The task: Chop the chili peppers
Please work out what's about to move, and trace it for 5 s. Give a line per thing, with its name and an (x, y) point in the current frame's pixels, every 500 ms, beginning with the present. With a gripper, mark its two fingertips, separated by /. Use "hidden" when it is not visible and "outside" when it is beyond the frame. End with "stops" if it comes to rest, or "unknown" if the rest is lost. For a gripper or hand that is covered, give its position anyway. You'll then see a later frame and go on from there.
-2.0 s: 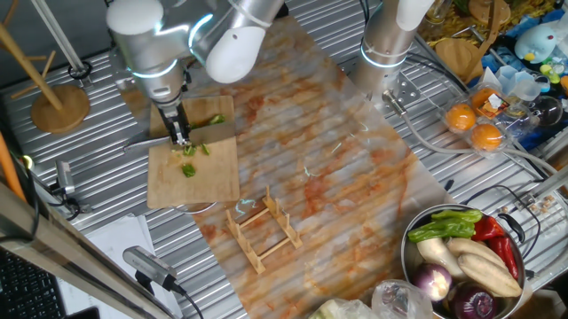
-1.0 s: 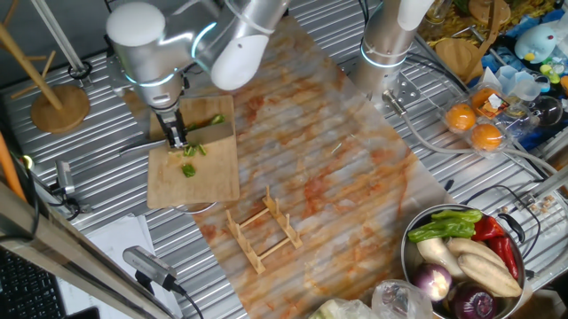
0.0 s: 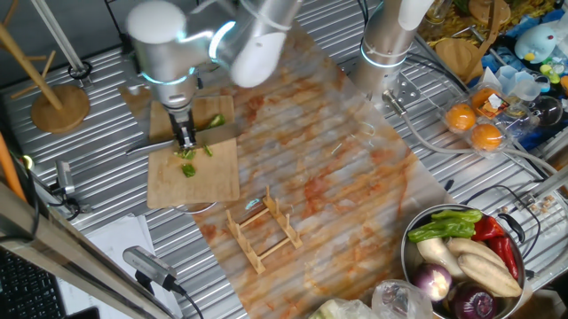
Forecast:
steel kitchen knife: (193, 138) (193, 138) (189, 138) (185, 136) (187, 134) (193, 135) (189, 132) (184, 124) (179, 115) stops
gripper: (189, 144)/(189, 144) (186, 145)/(186, 145) (180, 146)/(179, 146) (177, 143)/(177, 143) (181, 139)/(181, 139) (188, 141)/(188, 141) (184, 138)/(184, 138) (176, 126)/(176, 125) (172, 121)/(172, 121) stops

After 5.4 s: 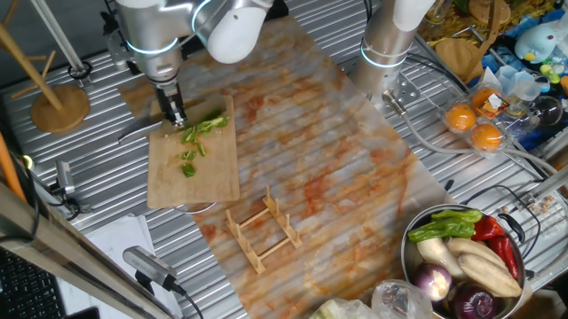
steel kitchen knife: (180, 119) (179, 121) (178, 123) (177, 126) (180, 121) (183, 117) (182, 119) (182, 120) (176, 118) (168, 114) (161, 110)
gripper: (176, 126)/(176, 125) (173, 131)/(172, 131) (173, 131)/(173, 131) (175, 132)/(174, 132) (179, 127)/(179, 127) (187, 125)/(187, 125) (190, 128)/(190, 128) (184, 123)/(184, 123) (174, 124)/(173, 124) (170, 112)/(170, 112) (163, 116)/(162, 116)

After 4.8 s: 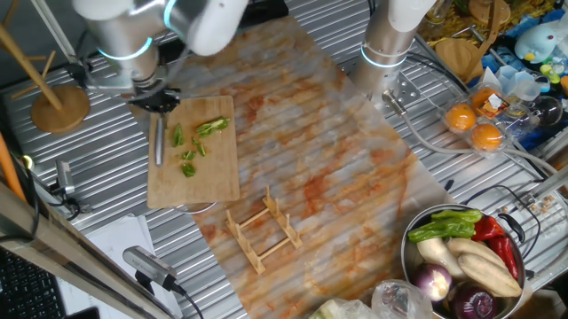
steel kitchen knife: (162, 111) (160, 109) (166, 113) (172, 119) (174, 120) (175, 120) (177, 120) (179, 120) (173, 124) (173, 123) (178, 121)
gripper: (164, 115)/(163, 115) (162, 119)/(162, 119) (169, 125)/(169, 125) (172, 129)/(172, 129) (175, 128)/(175, 128) (175, 129)/(175, 129) (178, 129)/(177, 129) (178, 129)/(178, 129) (171, 134)/(171, 133) (173, 132)/(173, 131) (179, 127)/(178, 126)

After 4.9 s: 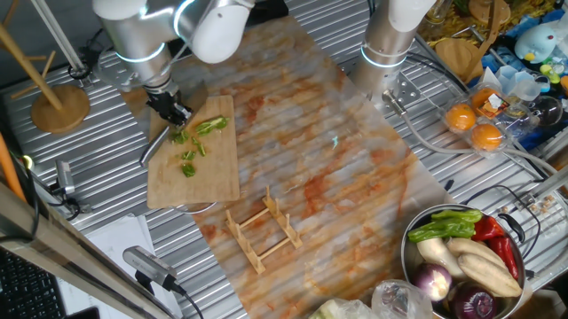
steel kitchen knife: (178, 121) (178, 121) (172, 124) (174, 120) (179, 115) (186, 114) (194, 113) (197, 117) (203, 120) (199, 121) (190, 125)
long green chili pepper: (211, 125) (211, 125) (211, 125) (211, 125) (211, 125) (211, 125) (211, 125) (211, 125) (211, 124) (207, 125) (197, 128)
gripper: (179, 126)/(179, 126) (177, 128)/(177, 128) (169, 136)/(169, 136) (171, 131)/(170, 131) (178, 123)/(177, 123) (187, 120)/(187, 120) (199, 118)/(199, 118) (202, 122)/(201, 123) (206, 124)/(205, 125) (204, 126)/(203, 126) (192, 130)/(192, 130)

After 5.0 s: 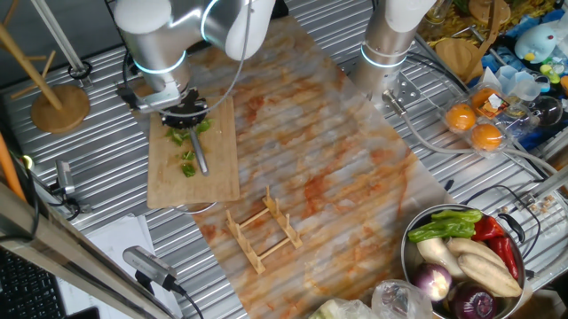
steel kitchen knife: (190, 125) (188, 125) (186, 118) (183, 121) (182, 120) (184, 120) (181, 122) (179, 124) (179, 124) (183, 116) (180, 118)

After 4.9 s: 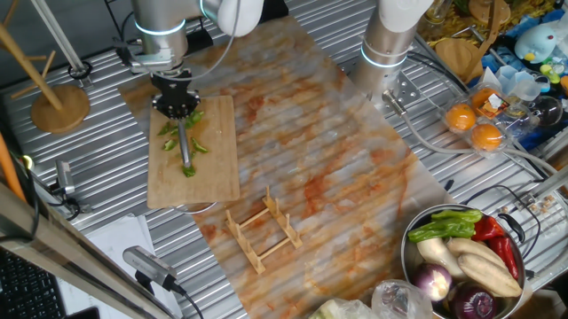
steel kitchen knife: (180, 117) (179, 121) (187, 110) (190, 111) (189, 110) stops
gripper: (181, 125)/(181, 125) (182, 127)/(182, 127) (189, 116)/(188, 116) (191, 114)/(191, 114) (191, 114)/(190, 114) (188, 114)/(188, 115) (185, 115)/(185, 115) (188, 112)/(188, 112) stops

